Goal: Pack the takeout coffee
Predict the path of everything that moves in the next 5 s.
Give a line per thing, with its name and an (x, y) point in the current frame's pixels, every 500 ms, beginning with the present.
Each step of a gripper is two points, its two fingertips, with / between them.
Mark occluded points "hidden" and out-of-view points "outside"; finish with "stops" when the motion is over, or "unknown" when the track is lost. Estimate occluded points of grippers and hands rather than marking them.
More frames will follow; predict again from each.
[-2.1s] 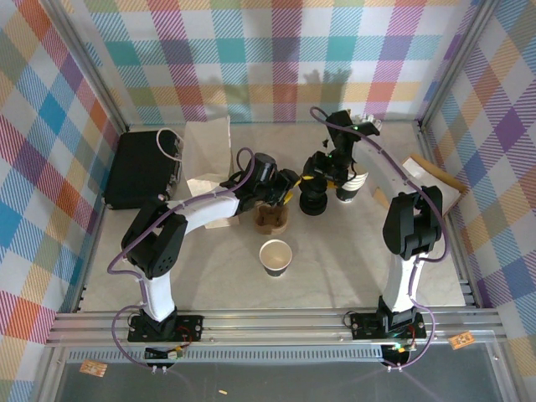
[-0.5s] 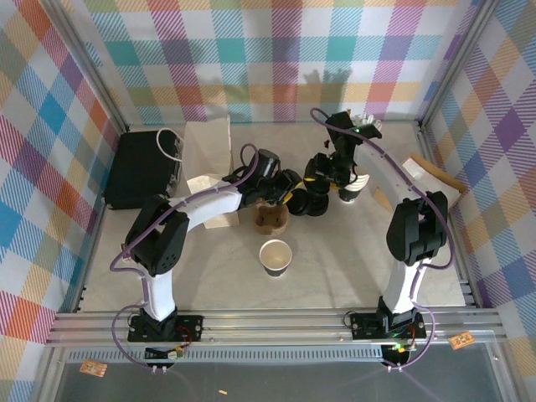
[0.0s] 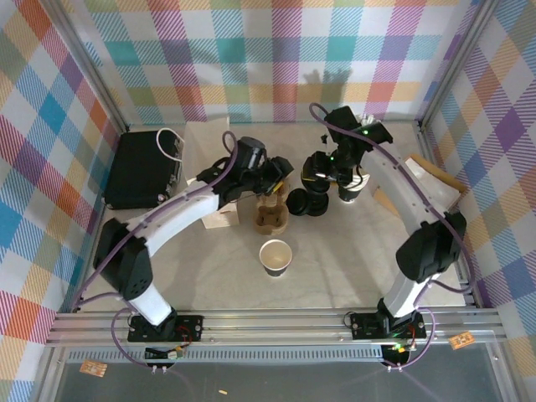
black cup lid: (316, 181) (291, 228) (277, 249) (275, 249) (276, 252) stops
robot's left gripper: (282, 182)/(291, 172) (220, 197)/(233, 189) (191, 242)/(205, 236) (191, 245)/(206, 239) (191, 247)/(206, 241) (190, 249)/(205, 243) (190, 250)/(205, 243) (202, 251)/(216, 246) (239, 253)/(248, 248) (248, 252)/(255, 248) (252, 257)/(258, 253)
robot's right gripper: (308, 178)/(327, 182) (284, 228)/(304, 220) (275, 253)/(292, 241) (269, 253)/(286, 240) (270, 257)/(287, 244) (269, 259)/(286, 246) (266, 263)/(288, 247) (267, 254)/(292, 241) (299, 252)/(307, 253) (287, 250)/(295, 251) (284, 251)/(292, 252)

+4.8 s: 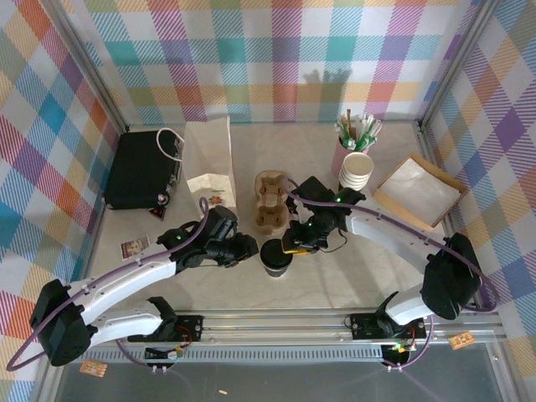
robot's left gripper: (250, 255)/(257, 251) (255, 258)/(260, 255) (256, 259)/(262, 256) (258, 257)/(264, 253) (261, 256)/(265, 254) (263, 255)/(265, 253) (261, 256)/(264, 255) (260, 256)/(264, 254) (248, 261)/(257, 256) (246, 259)/(256, 254) (245, 268)/(254, 264)
robot's right gripper: (285, 251)/(293, 252) (283, 251)/(291, 253) (284, 251)/(293, 252) (282, 252)/(291, 253) (282, 252)/(292, 253) (282, 253)/(292, 254) (280, 254)/(292, 254) (279, 255)/(293, 252) (273, 252)/(289, 248) (278, 249)/(293, 245) (267, 253)/(281, 237)

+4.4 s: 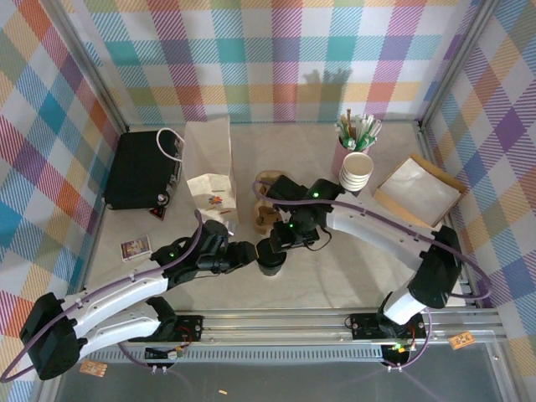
robot's left gripper: (247, 260)/(256, 255) (244, 265)/(254, 261) (238, 276)/(248, 272) (237, 277)/(247, 273) (239, 271)/(249, 267) (239, 249)/(247, 245) (248, 247)/(256, 244) (248, 250)/(256, 246) (246, 255)/(254, 251) stops
robot's right gripper: (278, 249)/(292, 246) (267, 252)/(282, 238) (268, 260)/(274, 236) (265, 266)/(269, 240) (263, 262)/(270, 235) (292, 257)/(306, 254) (288, 257)/(299, 258) (282, 255)/(293, 256) (285, 248)/(296, 249) stops

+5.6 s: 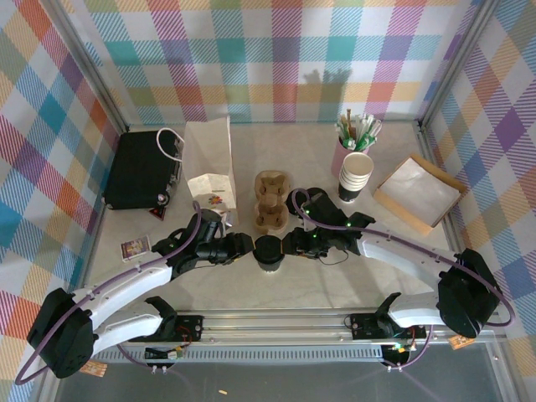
paper coffee cup: (269, 254) (269, 254) (273, 253) (273, 253) (273, 253) (273, 253) (273, 253) (305, 246) (341, 236) (361, 222) (378, 211)
black cup lid: (268, 249) (268, 249) (273, 247) (273, 247) (273, 247) (273, 247) (273, 247) (306, 240) (343, 229) (363, 215) (380, 204)
robot's left gripper: (247, 251)/(255, 247) (248, 252)/(255, 248) (247, 241)/(255, 236) (219, 238)/(232, 233) (199, 245)/(213, 239) (200, 246)/(214, 240) (200, 246)/(214, 240) (204, 238)/(219, 235) (227, 216)/(241, 216) (232, 210)/(245, 212) (229, 213)/(242, 216)
robot's right gripper: (283, 252)/(293, 254) (283, 253)/(293, 255) (279, 232)/(296, 233) (264, 245)/(283, 231) (265, 254)/(283, 234) (265, 257)/(282, 238) (266, 258)/(282, 241) (272, 255)/(288, 241) (345, 230)/(367, 229) (373, 209)/(394, 211) (372, 204)/(394, 206)

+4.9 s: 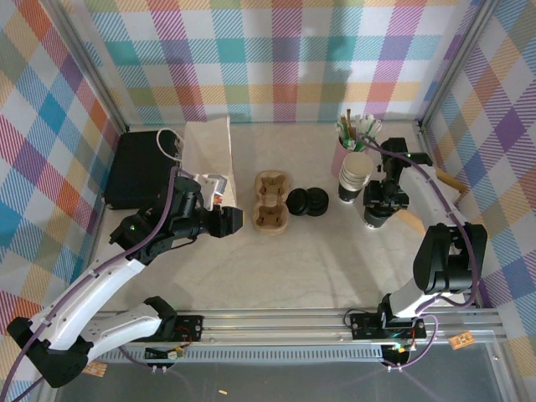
robot's left gripper: (229, 213)/(242, 216) (225, 210)/(239, 213) (199, 175)/(217, 174) (165, 164)/(184, 162) (165, 201)/(183, 198) stops
robot's right gripper: (372, 205)/(392, 206) (371, 201)/(401, 204) (349, 180)/(377, 182) (266, 196)/(283, 194) (267, 194)/(282, 193) (264, 201)/(277, 201) stops

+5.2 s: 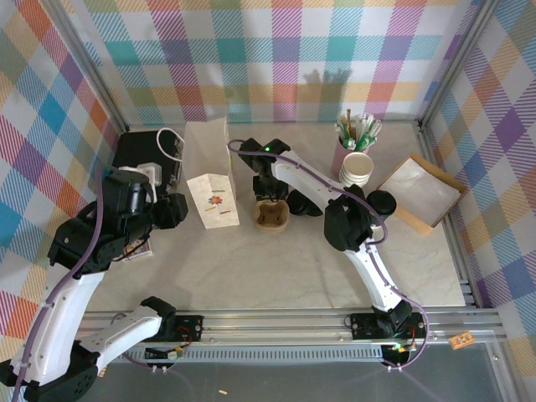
brown pulp cup carrier: (272, 200) (273, 200) (274, 199) (275, 192) (278, 186) (279, 184) (278, 178) (278, 168) (277, 157) (260, 161) (243, 165)
white paper bag: (210, 172) (210, 172) (210, 172) (210, 172) (210, 172) (210, 172) (213, 171) (218, 170) (224, 169) (222, 185) (221, 201)
robot's left gripper: (163, 203)/(181, 201) (163, 204)/(181, 202) (166, 206)/(184, 204) (166, 200)/(184, 198) (174, 162)/(192, 159) (171, 148)/(189, 143) (168, 155)/(185, 150) (179, 157)/(190, 154) (190, 165)/(194, 164) (189, 168)/(189, 168) (185, 199)/(185, 199)
robot's right gripper: (267, 199)/(279, 199) (270, 200)/(278, 200) (271, 199)/(279, 199) (275, 195)/(282, 196) (276, 183)/(283, 184) (276, 182)/(284, 182) (276, 179)/(283, 179) (277, 173)/(284, 173) (275, 158)/(282, 158) (270, 150)/(277, 151) (245, 163)/(252, 164)

